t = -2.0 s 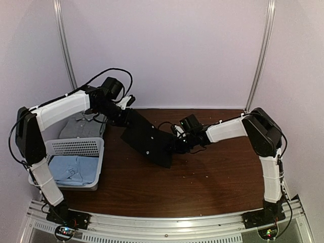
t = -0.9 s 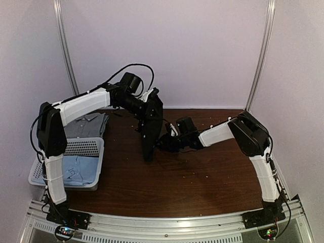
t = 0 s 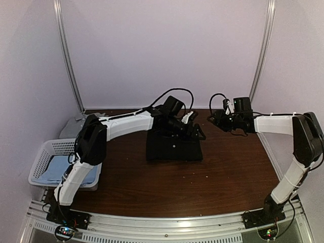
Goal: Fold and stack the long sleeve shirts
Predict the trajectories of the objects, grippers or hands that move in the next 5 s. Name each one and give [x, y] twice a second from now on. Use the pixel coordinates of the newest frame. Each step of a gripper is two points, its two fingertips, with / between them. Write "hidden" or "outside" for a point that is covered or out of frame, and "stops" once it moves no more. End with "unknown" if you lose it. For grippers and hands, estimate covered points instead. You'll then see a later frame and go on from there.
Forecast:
black button-up shirt: [174, 144] [174, 144] [174, 144] [174, 144] [180, 143] [192, 141] [204, 140] [216, 138] [219, 138] stops
left gripper: [206, 138]/[198, 140] [184, 136]/[179, 140] [162, 135]/[160, 140] [155, 137]/[153, 141] [155, 139]/[153, 141] [152, 137]/[150, 140] [147, 135]/[145, 136] [143, 132]/[140, 133] [134, 130]/[130, 130] [123, 128]/[118, 127] [112, 133]/[105, 130]
right gripper: [207, 119]/[211, 121] [203, 127]/[206, 131] [198, 136]/[201, 140] [195, 141]/[197, 145] [200, 142]/[202, 144] [210, 138]/[212, 141] [220, 131]/[222, 135] [229, 125]/[231, 130] [227, 120]/[230, 125] [222, 115]/[224, 120] [219, 117]/[221, 123]

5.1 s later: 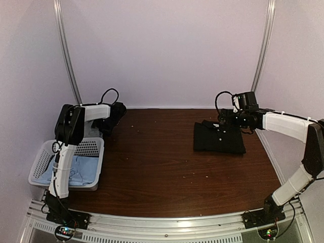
grey button-up shirt: [84, 127] [84, 127] [106, 127] [130, 128] [144, 130] [145, 130] [146, 130] [150, 131] [153, 131] [157, 132] [162, 134]
dark shirt with white lettering: hidden hidden hidden [130, 132] [143, 134] [144, 134] [144, 134] [148, 135] [151, 135] [155, 136] [160, 137]
left gripper: [109, 135]/[102, 131] [106, 135]/[103, 133] [126, 132]/[123, 132] [147, 130]/[143, 131] [160, 128]/[155, 130] [149, 123]/[142, 126] [124, 124]/[120, 127] [129, 132]/[125, 135] [130, 127]/[126, 129] [135, 125]/[131, 127] [142, 125]/[139, 127]
right gripper: [218, 117]/[220, 125] [216, 118]/[219, 125] [215, 119]/[218, 127] [215, 120]/[217, 128] [214, 121]/[216, 129] [213, 122]/[215, 129] [212, 123]/[215, 130] [218, 125]/[221, 131] [228, 125]/[230, 132] [231, 128]/[234, 133] [233, 131]/[236, 136]

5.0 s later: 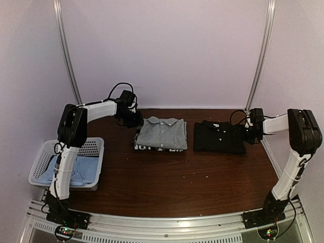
black button-up shirt: [219, 138] [219, 139] [220, 139] [220, 140] [220, 140] [220, 141] [220, 143] [218, 151] [216, 156] stops
left gripper: [143, 125]/[139, 127] [162, 129]/[159, 132] [180, 134]/[178, 137] [199, 139]/[197, 143] [198, 142]/[196, 145] [198, 142]/[196, 145] [197, 145]/[195, 148] [196, 158]/[194, 160] [192, 158]/[189, 163] [191, 153]/[189, 157] [195, 154]/[193, 156]
right gripper: [233, 132]/[236, 136] [235, 135]/[237, 139] [236, 138]/[238, 142] [238, 141]/[239, 144] [238, 141]/[239, 144] [238, 141]/[239, 144] [239, 142]/[240, 145] [240, 148]/[243, 152] [239, 151]/[243, 156] [236, 150]/[238, 155] [234, 150]/[235, 153]

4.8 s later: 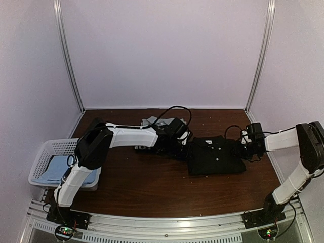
black button-up shirt: [216, 156] [218, 155] [208, 136] [194, 126] [179, 127] [164, 128] [160, 127] [161, 130] stops
left gripper: [193, 155]/[191, 157] [198, 152]/[197, 154] [189, 129]/[188, 131] [175, 119]/[174, 121] [159, 121]/[158, 124] [144, 124]/[143, 126] [140, 124]/[139, 126] [140, 128]/[138, 131] [136, 126]/[133, 130] [141, 142]/[138, 147] [140, 130]/[132, 138]
right gripper: [232, 151]/[234, 154] [237, 147]/[238, 150] [228, 129]/[229, 132] [215, 121]/[216, 123] [200, 123]/[201, 125] [186, 124]/[187, 127] [184, 122]/[185, 124] [186, 126]/[187, 129] [188, 122]/[191, 126] [184, 138]/[186, 142] [183, 131]/[186, 137]

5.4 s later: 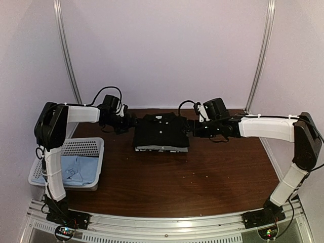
black button-up shirt: [161, 131] [164, 131] [184, 135] [200, 139] [202, 139] [204, 135] [214, 124] [220, 118] [223, 115] stops
grey button-up shirt: [163, 135] [165, 135] [184, 139] [200, 143] [202, 143] [204, 139] [214, 128] [220, 122] [223, 119] stops
dark shirt with white lettering: [160, 137] [163, 138] [183, 142] [199, 146] [201, 146] [204, 142] [214, 131] [220, 125] [223, 122] stops
left gripper: [140, 121]/[128, 131] [150, 124]/[137, 134] [172, 126]/[160, 137] [178, 121]/[166, 131] [163, 111]/[150, 120] [153, 111]/[140, 120] [151, 113]/[138, 121] [151, 113]/[137, 120] [150, 114]/[137, 120] [149, 111]/[136, 116] [143, 104]/[137, 107]
right gripper: [183, 125]/[185, 133] [186, 128]/[189, 135] [192, 127]/[194, 136] [187, 130]/[190, 141] [173, 151]/[179, 158] [174, 153]/[182, 158] [188, 138]/[195, 142] [196, 130]/[203, 134] [200, 126]/[207, 132] [195, 117]/[202, 121] [197, 99]/[202, 105]

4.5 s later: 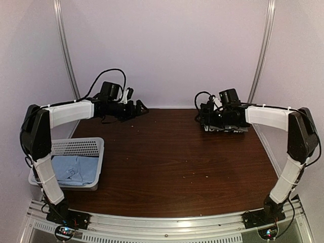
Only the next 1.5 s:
left gripper: [149, 111]/[136, 116] [144, 104]/[138, 107] [138, 103]/[134, 106] [135, 100]/[131, 103]
right gripper: [195, 118]/[202, 123] [197, 100]/[202, 105] [202, 95]/[207, 101] [205, 91]/[211, 98]

